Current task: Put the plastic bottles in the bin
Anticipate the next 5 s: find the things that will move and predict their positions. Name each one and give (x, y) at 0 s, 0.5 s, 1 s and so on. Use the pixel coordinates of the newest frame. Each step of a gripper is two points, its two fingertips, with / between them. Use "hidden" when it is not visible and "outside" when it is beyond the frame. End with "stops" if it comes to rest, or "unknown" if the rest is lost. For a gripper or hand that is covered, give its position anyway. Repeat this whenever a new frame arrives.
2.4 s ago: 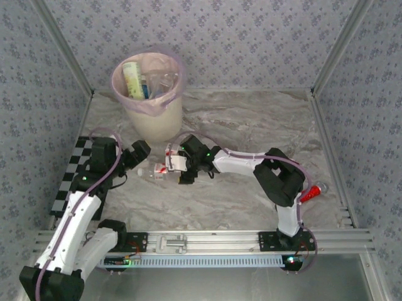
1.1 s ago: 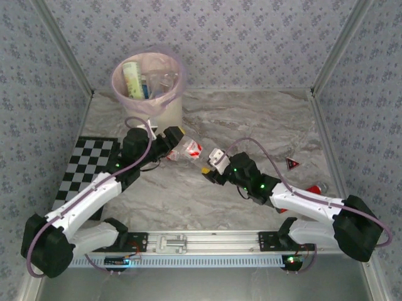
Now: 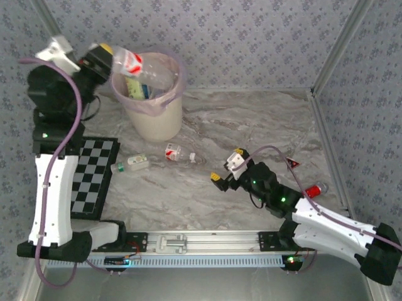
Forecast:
clear bottle with red label: (139, 68) (148, 69) (156, 71) (153, 76) (148, 82) (129, 79) (127, 81) (134, 87) (134, 91) (137, 92) (137, 93)
cream bin with purple liner: (151, 97) (151, 97) (151, 97) (151, 97) (151, 97) (151, 97) (152, 97) (153, 98) (153, 98) (156, 98) (160, 98)
yellow-green bottle: (134, 82) (137, 82) (141, 82) (139, 84) (134, 87) (139, 78) (142, 78) (145, 82) (145, 82) (149, 82) (152, 83)
robot's left gripper: (103, 53)/(108, 48) (107, 37)/(113, 32) (138, 34)/(146, 34) (148, 42)/(155, 42) (142, 52)/(151, 53) (113, 39)/(122, 39) (121, 53)/(130, 54) (128, 64)/(136, 65) (128, 70)/(135, 70) (132, 69)/(139, 70) (128, 70)/(149, 74)
robot's right gripper: (213, 172)/(231, 153) (226, 178)/(245, 161) (232, 182)/(252, 165) (231, 182)/(251, 166) (225, 183)/(243, 166) (221, 181)/(239, 164) stops

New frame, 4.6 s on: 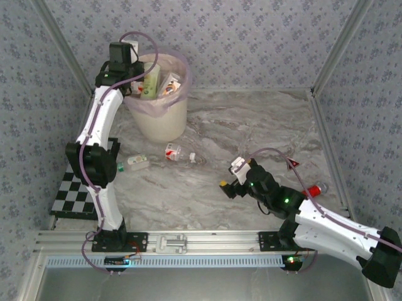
small bottle with green cap: (131, 164) (131, 164) (131, 164) (131, 164) (131, 164) (131, 164) (131, 164) (131, 164) (131, 164) (132, 165) (126, 135)
robot's left gripper: (132, 69)/(139, 69) (127, 70)/(150, 74) (108, 94)/(135, 94) (114, 161)/(131, 145) (119, 176)/(124, 155) (121, 175)/(122, 156) (116, 163)/(117, 154) (109, 162)/(112, 144) (115, 176)/(119, 155) (122, 172)/(124, 161) (104, 138)/(105, 129)
robot's right gripper: (223, 180)/(241, 164) (222, 180)/(241, 164) (223, 179)/(241, 163) (224, 177)/(242, 161) (225, 174)/(243, 160) (227, 175)/(246, 161) (229, 175)/(248, 160) (230, 174)/(249, 161) (233, 176)/(253, 162) stops

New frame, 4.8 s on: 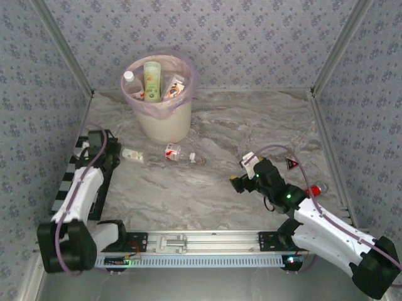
small bottle with green cap: (128, 154) (124, 98) (145, 70) (155, 85) (160, 90) stops
robot's left gripper: (114, 157)/(115, 148) (105, 80)/(110, 73) (135, 48)/(144, 46) (156, 68)/(164, 69) (152, 59)/(172, 63) (162, 82)/(167, 83) (155, 85)/(165, 85) (124, 97)/(147, 97) (125, 162)/(140, 150) stops
robot's right gripper: (234, 176)/(254, 163) (230, 175)/(249, 162) (231, 175)/(251, 162) (231, 176)/(251, 163) (231, 177)/(251, 164) (230, 177)/(250, 164) (224, 177)/(242, 163) (198, 172)/(207, 152) (183, 164)/(189, 146) (195, 166)/(197, 157) (194, 171)/(199, 153)

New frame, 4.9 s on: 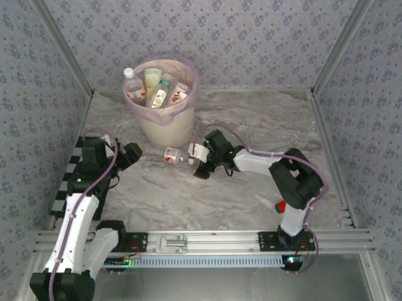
clear bottle with red label: (168, 155) (167, 155) (178, 159) (197, 174) (198, 174) (200, 169) (208, 153) (215, 138) (217, 134) (229, 132) (248, 135)
robot's left gripper: (123, 160)/(138, 149) (121, 160)/(137, 150) (128, 154)/(145, 149) (169, 153)/(184, 170) (190, 161)/(195, 183) (194, 167)/(196, 179) (196, 149)/(203, 159) (208, 138)/(217, 146) (212, 137)/(221, 145) (203, 135)/(221, 149) (120, 113)/(135, 106)
robot's right gripper: (195, 170)/(201, 152) (186, 163)/(188, 155) (201, 166)/(203, 160) (220, 178)/(220, 172) (222, 179)/(222, 172) (223, 177)/(224, 164) (240, 147)/(260, 138) (229, 128)/(243, 133) (223, 127)/(233, 129) (233, 124)/(239, 125) (259, 126)/(265, 127)

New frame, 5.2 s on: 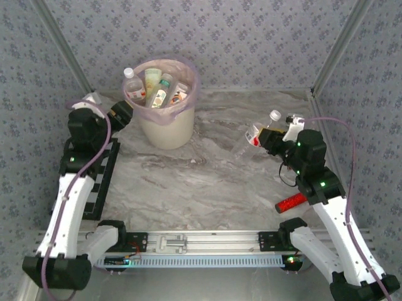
clear bottle with red label: (137, 93) (137, 93) (141, 90) (144, 91) (146, 93) (149, 94) (153, 92) (162, 92) (183, 94) stops
clear bottle with red label: (254, 137) (243, 104) (228, 82) (225, 78) (226, 79) (227, 79) (234, 80) (237, 80) (234, 79) (232, 90) (228, 86)
small bottle with green cap: (160, 93) (160, 93) (164, 92) (167, 92) (171, 93) (175, 94) (177, 94) (182, 99) (191, 111) (196, 109) (196, 108)
cream bin with purple liner: (164, 103) (164, 103) (168, 102) (171, 102) (173, 103) (176, 104) (180, 104) (188, 108) (203, 119) stops
yellow-green bottle: (152, 87) (152, 87) (157, 84) (159, 85) (161, 87) (164, 88) (169, 87) (179, 89) (200, 98) (199, 96) (199, 95)
robot's left gripper: (116, 114)/(128, 104) (128, 110)/(137, 103) (136, 103)/(138, 102) (157, 118)/(157, 118) (160, 131)/(166, 129) (143, 115)/(154, 106) (147, 110)/(154, 103) (154, 106)/(161, 101) (165, 103)/(167, 101) (166, 109)/(171, 107) (167, 111)/(173, 107)
robot's right gripper: (262, 129)/(269, 130) (257, 101)/(263, 101) (233, 72)/(239, 70) (245, 70)/(251, 68) (230, 74)/(236, 71) (237, 74)/(243, 72) (245, 77)/(252, 75) (245, 77)/(251, 76) (240, 78)/(247, 76) (237, 85)/(243, 83) (223, 86)/(228, 84)

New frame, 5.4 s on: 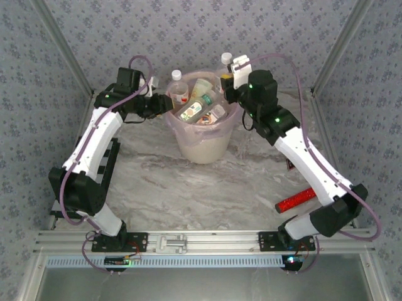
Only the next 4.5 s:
clear bottle with red label: (224, 82) (224, 79) (227, 83) (228, 87) (226, 90) (223, 93) stops
robot's left gripper: (167, 110)/(173, 107) (167, 110)/(173, 107) (167, 110)/(173, 107) (167, 109)/(173, 107) (167, 109)/(173, 107) (161, 108)/(172, 105) (109, 113)/(134, 107) (100, 154)/(123, 147) (107, 149)/(129, 145) (112, 147)/(134, 144)
robot's right gripper: (226, 76)/(231, 74) (220, 79)/(232, 73) (214, 81)/(236, 71) (230, 66)/(246, 63) (219, 78)/(229, 74) (221, 80)/(239, 73) (268, 97)/(297, 95) (283, 147)/(307, 153) (280, 150)/(303, 155) (270, 147)/(292, 149)

